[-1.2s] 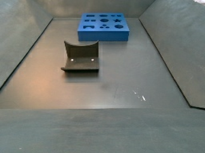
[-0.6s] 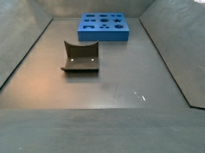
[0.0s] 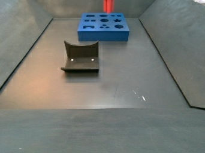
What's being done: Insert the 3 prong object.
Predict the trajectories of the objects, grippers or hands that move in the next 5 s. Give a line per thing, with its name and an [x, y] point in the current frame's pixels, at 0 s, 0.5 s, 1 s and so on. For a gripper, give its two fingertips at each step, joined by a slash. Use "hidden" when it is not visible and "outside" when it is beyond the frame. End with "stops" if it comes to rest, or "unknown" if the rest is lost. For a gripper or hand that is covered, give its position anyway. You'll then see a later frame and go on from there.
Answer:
red three-prong object: [109, 1] [109, 3] [108, 9] [107, 12] [105, 13] [104, 13] [104, 14] [104, 14] [104, 16] [105, 21] [105, 25]
robot gripper: outside outside [101, 7]/[115, 7] [100, 10]/[114, 11] [98, 10]/[111, 12] [99, 10]/[110, 13] [100, 10]/[110, 14] [100, 10]/[110, 14] [100, 13]/[110, 16] [101, 18]/[110, 22] [102, 22]/[110, 26]

